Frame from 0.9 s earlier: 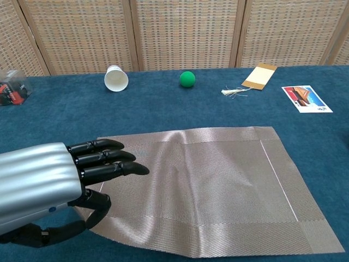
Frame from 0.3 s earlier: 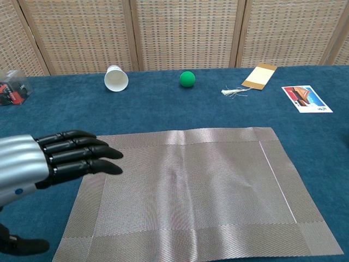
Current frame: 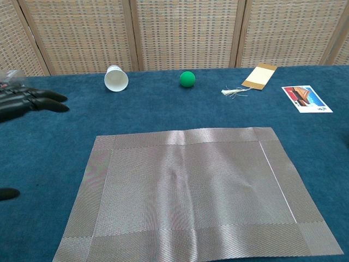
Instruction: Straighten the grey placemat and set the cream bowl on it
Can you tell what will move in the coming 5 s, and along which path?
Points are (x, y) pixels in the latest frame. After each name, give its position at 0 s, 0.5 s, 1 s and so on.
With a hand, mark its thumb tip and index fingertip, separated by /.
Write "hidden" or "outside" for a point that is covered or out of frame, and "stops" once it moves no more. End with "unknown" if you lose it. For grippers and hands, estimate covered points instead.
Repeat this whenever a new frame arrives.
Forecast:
cream bowl: hidden hidden hidden hidden hidden hidden (328, 116) (265, 136) (234, 145) (225, 166) (211, 169)
right robot hand: outside outside outside outside outside outside (340, 142)/(341, 131) (283, 164)/(281, 152) (256, 172)/(258, 162) (258, 178)/(258, 162) (288, 175)/(273, 141)

